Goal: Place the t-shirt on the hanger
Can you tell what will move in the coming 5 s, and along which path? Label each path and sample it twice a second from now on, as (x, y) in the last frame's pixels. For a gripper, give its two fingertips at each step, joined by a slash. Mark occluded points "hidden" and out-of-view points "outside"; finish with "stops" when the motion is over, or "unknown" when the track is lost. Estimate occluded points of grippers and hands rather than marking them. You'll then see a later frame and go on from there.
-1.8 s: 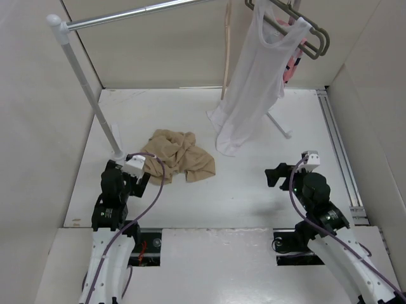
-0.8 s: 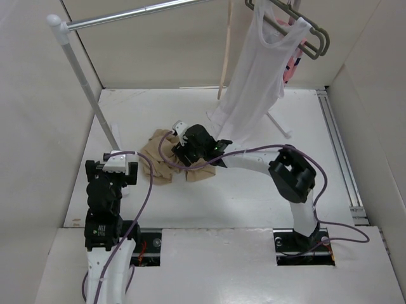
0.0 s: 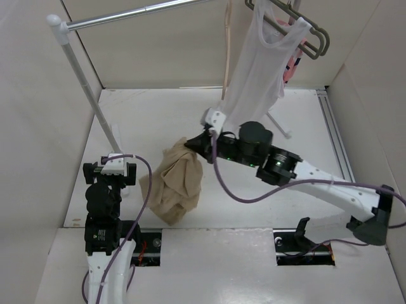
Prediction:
tan t-shirt: (174, 182) (204, 206) (204, 206) (195, 196) (191, 163) (197, 152) (189, 162) (196, 176) (199, 178) (201, 178) (206, 178)
robot's left gripper: (97, 162)/(126, 162) (97, 162)/(126, 162) (96, 162)/(126, 162) (96, 162)/(126, 162) (95, 162)/(125, 162) (96, 163)/(126, 163) (95, 163)/(125, 163) (94, 163)/(124, 163) (94, 163)/(123, 162) (116, 158)/(142, 169) (153, 165)/(159, 188)
robot's right gripper: (185, 142)/(185, 142) (225, 168)/(242, 154) (207, 206)/(213, 192) (180, 179)/(180, 179) (212, 84)/(212, 84) (187, 96)/(187, 96) (167, 103)/(167, 103) (237, 177)/(257, 169) (187, 158)/(198, 147) (184, 159)/(184, 159) (217, 157)/(217, 157)

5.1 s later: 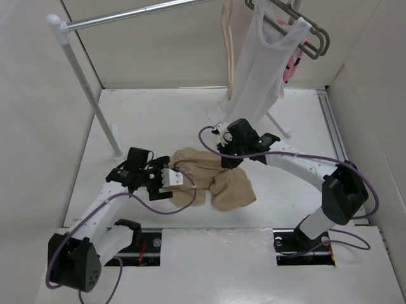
tan t-shirt: (207, 179) (204, 178) (199, 177) stops
beige hanger: (228, 47) (228, 47) (228, 47) (228, 47) (228, 47) (228, 47) (228, 47) (224, 43) (226, 39) (209, 78) (231, 150)
robot's left gripper: (166, 169)/(167, 192) (162, 168)/(162, 169) (162, 161)/(165, 185) (186, 159)/(190, 179) (189, 164)/(189, 165) (187, 160)/(187, 161) stops
robot's right gripper: (222, 165)/(222, 165) (229, 156)/(229, 156) (220, 172)/(220, 172) (222, 190)/(222, 190) (224, 188)/(224, 188) (233, 175)/(249, 154) (232, 41)/(266, 31) (224, 58)/(237, 54) (234, 59)/(235, 58) (229, 87)/(230, 87) (258, 169)/(258, 168)

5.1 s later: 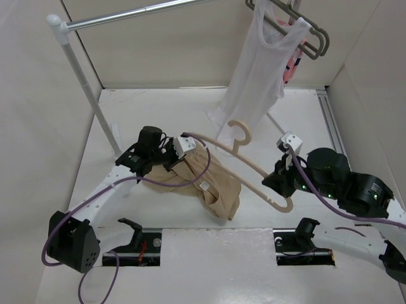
beige hanger: (239, 168) (237, 183) (227, 178) (216, 170) (208, 167) (207, 166) (206, 167) (204, 168) (200, 168) (187, 162) (190, 142)
robot's left gripper: (184, 157)/(184, 158) (182, 156)/(183, 157) (184, 157)/(185, 158) (194, 149)/(194, 150) (177, 143)/(182, 166) (177, 141)/(183, 166) (178, 145)/(180, 163) (181, 148)/(179, 172) (177, 157)/(177, 160) (181, 160)/(181, 162) (179, 148)/(180, 150)
robot's right gripper: (262, 179)/(262, 179) (266, 197)/(267, 196) (255, 193)/(256, 192) (241, 178)/(241, 177) (233, 182)/(233, 181) (230, 180)/(231, 179) (228, 182)/(228, 181) (226, 183)/(227, 182) (224, 179)/(225, 178) (215, 172)/(222, 160) (233, 148)/(256, 140)

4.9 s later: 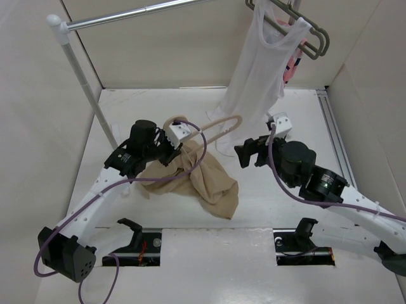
tan t-shirt: (192, 177) (190, 178) (190, 178) (196, 175) (201, 171) (206, 169) (211, 174) (211, 175) (211, 175) (214, 177) (228, 183)
beige hanger: (190, 143) (186, 136) (185, 136) (192, 149) (196, 154) (198, 154) (198, 167) (199, 168) (199, 167) (206, 167) (225, 156)
robot's left gripper: (179, 150)/(181, 152) (176, 146)/(178, 148) (175, 145)/(177, 146) (174, 158)/(175, 161) (167, 153)/(168, 155) (166, 152)/(167, 154) (179, 166)/(180, 168) (178, 169)/(178, 171) (177, 167)/(177, 169) (183, 162)/(183, 164) (179, 152)/(181, 163)
robot's right gripper: (234, 146)/(257, 137) (196, 179)/(215, 170) (211, 176)/(211, 176) (244, 150)/(244, 150) (250, 146)/(250, 146) (252, 148)/(252, 148) (241, 156)/(248, 141) (230, 161)/(235, 136) (207, 163)/(208, 159) (221, 166)/(222, 165) (244, 164)/(245, 162)

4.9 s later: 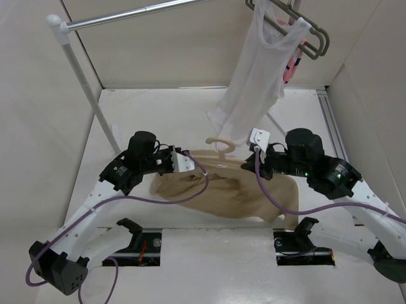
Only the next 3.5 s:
tan t-shirt: (227, 187) (239, 154) (246, 103) (245, 82) (239, 70) (242, 73) stops
beige hanger: (223, 161) (241, 111) (254, 53) (253, 33) (251, 23) (252, 29) stops
robot's left gripper: (181, 156)/(182, 160) (168, 120)/(185, 145) (160, 116)/(181, 140) (160, 124)/(181, 146) (161, 124)/(181, 146) (158, 125)/(179, 146) (148, 142)/(170, 159) (136, 156)/(159, 169)
robot's right gripper: (242, 164)/(243, 163) (254, 118)/(255, 117) (263, 59)/(265, 59) (263, 41)/(265, 41) (257, 33)/(258, 33) (247, 50)/(271, 39) (277, 84)/(309, 69) (258, 173)/(279, 168)

